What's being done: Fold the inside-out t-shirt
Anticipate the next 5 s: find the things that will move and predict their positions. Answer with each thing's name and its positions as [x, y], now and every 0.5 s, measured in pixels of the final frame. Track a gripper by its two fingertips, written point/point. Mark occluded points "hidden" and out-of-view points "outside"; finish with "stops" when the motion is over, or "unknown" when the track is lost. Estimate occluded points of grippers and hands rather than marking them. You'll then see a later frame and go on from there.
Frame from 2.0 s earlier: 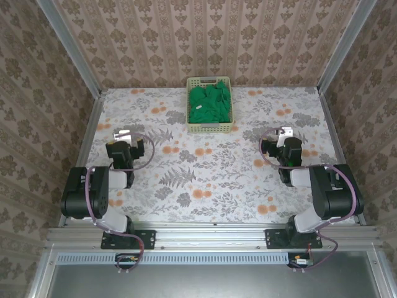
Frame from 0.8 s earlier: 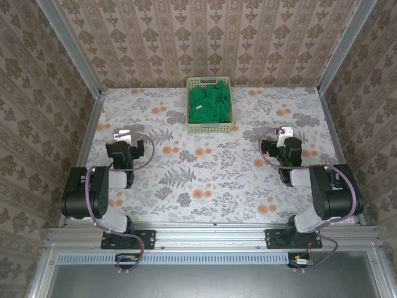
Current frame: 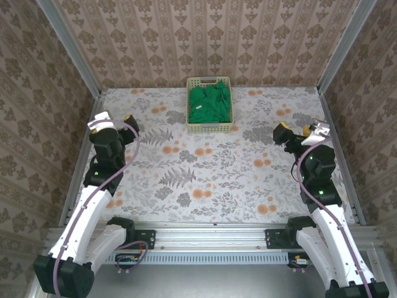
green t-shirt: [210, 104] [210, 104] [210, 104] [210, 104] [210, 101] [212, 93] [215, 109] [215, 141] [215, 173] stops
pale green plastic basket: [210, 104] [210, 104] [210, 104] [210, 104] [210, 104] [210, 104] [210, 104] [210, 104] [210, 104] [208, 104] [201, 104]
robot's left gripper: [102, 127]/[127, 118] [131, 138]/[151, 130] [145, 143]/[167, 139] [148, 146]/[169, 142] [148, 147]/[169, 143] [143, 145]/[164, 140] [145, 147]/[166, 144] [160, 164]/[180, 164] stops
robot's right gripper: [281, 122]/[303, 127] [230, 115]/[251, 117] [201, 112]/[221, 109] [201, 112]/[219, 110] [208, 109]/[210, 108] [215, 66]/[217, 66] [219, 97]/[221, 96] [218, 148]/[220, 148] [210, 132]/[231, 130] [223, 112]/[240, 112] [218, 113]/[227, 114]

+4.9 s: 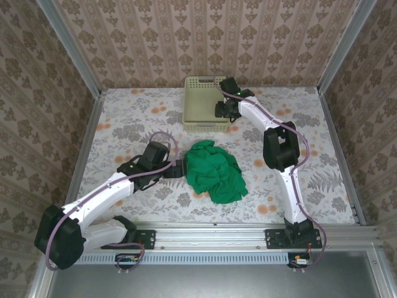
green t-shirt: [215, 173] [215, 173] [215, 173] [215, 173] [215, 173] [215, 173] [217, 171] [229, 164] [237, 157] [226, 152] [219, 149]
pale green plastic basket: [206, 104] [184, 104] [156, 110] [151, 110] stops
robot's left gripper: [162, 167]/[183, 166] [147, 164]/[169, 160] [133, 166]/[155, 161] [136, 168]/[157, 163] [165, 167]/[186, 167] [187, 152]/[200, 152] [190, 147]/[190, 147] [164, 103]/[164, 103] [172, 116]/[172, 116] [176, 93]/[187, 92] [200, 145]/[218, 152]
robot's right gripper: [219, 114]/[230, 114] [193, 119]/[202, 118] [168, 124]/[177, 122] [160, 119]/[176, 118] [224, 132]/[243, 131] [239, 181]/[253, 182] [244, 175]/[245, 175] [294, 123]/[295, 123] [271, 134]/[272, 134] [252, 131]/[252, 131] [243, 137]/[244, 137]

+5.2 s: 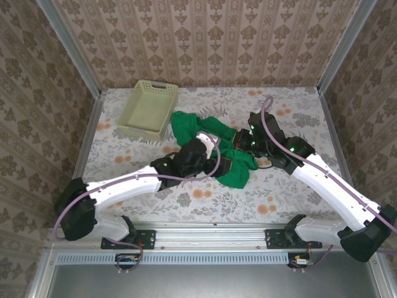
green t-shirt: [217, 148] [217, 148] [215, 147] [208, 147] [201, 147] [196, 146] [192, 145] [192, 145] [200, 143] [212, 142] [221, 159]
robot's left gripper: [211, 153]/[228, 161] [222, 151]/[229, 153] [211, 147]/[211, 147] [172, 140]/[172, 140] [161, 148]/[161, 148] [161, 149]/[161, 149] [163, 124]/[163, 124] [163, 125]/[163, 125] [163, 127]/[163, 127] [166, 112]/[166, 112] [161, 109]/[162, 109]
robot's right gripper: [236, 138]/[236, 139] [235, 140]/[235, 140] [235, 130]/[236, 130] [218, 109]/[220, 109] [228, 153]/[241, 155] [227, 165]/[232, 165] [234, 144]/[243, 143] [203, 175]/[218, 170] [207, 171]/[207, 171] [253, 123]/[254, 123] [271, 107]/[272, 107]

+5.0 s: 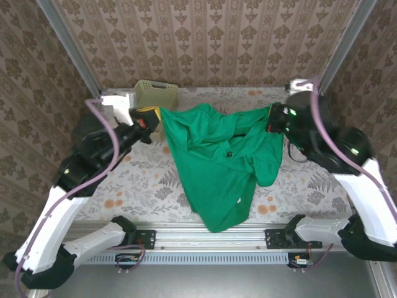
green t-shirt: [221, 159] [210, 161] [210, 160] [210, 159] [210, 158] [213, 148] [214, 148] [216, 145] [218, 143] stops
robot's left gripper: [159, 109]/[159, 109] [176, 114]/[177, 113] [157, 133]/[174, 131] [150, 159]/[169, 158] [155, 164]/[174, 165] [185, 172]/[202, 186] [198, 164]/[216, 176] [209, 150]/[209, 151] [209, 134]/[209, 134] [209, 134]/[209, 134] [203, 134]/[203, 134]
robot's right gripper: [274, 107]/[275, 107] [249, 110]/[259, 111] [220, 164]/[238, 159] [203, 198]/[219, 195] [213, 193]/[214, 193] [219, 165]/[219, 165] [219, 160]/[220, 160] [223, 158]/[227, 158] [210, 186]/[222, 179] [198, 185]/[209, 175] [206, 163]/[218, 155]

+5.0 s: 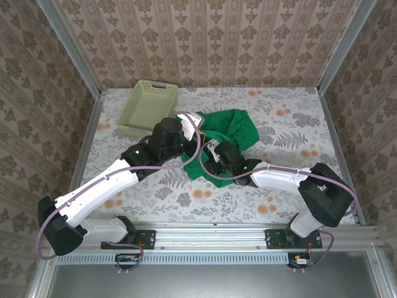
green t-shirt: [219, 145] [218, 143] [218, 141] [219, 139] [222, 134] [217, 133] [208, 132] [204, 144] [205, 159] [207, 160] [218, 163]
robot's left gripper: [203, 134]/[203, 134] [202, 129]/[202, 129] [194, 126]/[194, 126] [211, 128]/[211, 128] [211, 113]/[211, 113] [204, 103]/[204, 103] [175, 89]/[175, 89] [157, 104]/[157, 104] [167, 126]/[168, 126] [161, 131]/[161, 131] [156, 157]/[159, 157]
robot's right gripper: [206, 162]/[218, 153] [205, 167]/[216, 154] [211, 170]/[221, 158] [206, 149]/[218, 142] [219, 132]/[234, 131] [215, 141]/[233, 144] [220, 142]/[222, 142] [209, 159]/[211, 158] [206, 167]/[207, 167] [219, 162]/[221, 162] [243, 153]/[245, 152]

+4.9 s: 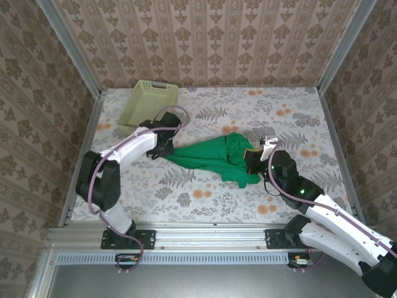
green t-shirt: [221, 158] [210, 175] [208, 176] [209, 176] [187, 167] [184, 168] [194, 148] [214, 152] [222, 159] [219, 160] [218, 160]
robot's left gripper: [159, 153]/[159, 153] [192, 147]/[207, 151] [212, 156]/[220, 158] [217, 158]/[217, 158] [202, 140]/[202, 140] [199, 146]/[199, 146] [195, 133]/[195, 133] [198, 113]/[198, 113] [188, 144]/[192, 145] [170, 153]/[182, 153] [194, 153]/[208, 155]
robot's right gripper: [246, 150]/[247, 150] [225, 166]/[226, 165] [222, 167]/[223, 167] [225, 164]/[227, 164] [222, 162]/[233, 159] [214, 165]/[226, 163] [217, 146]/[217, 146] [234, 123]/[234, 123] [219, 137]/[220, 137] [204, 133]/[216, 132] [221, 174]/[232, 172]

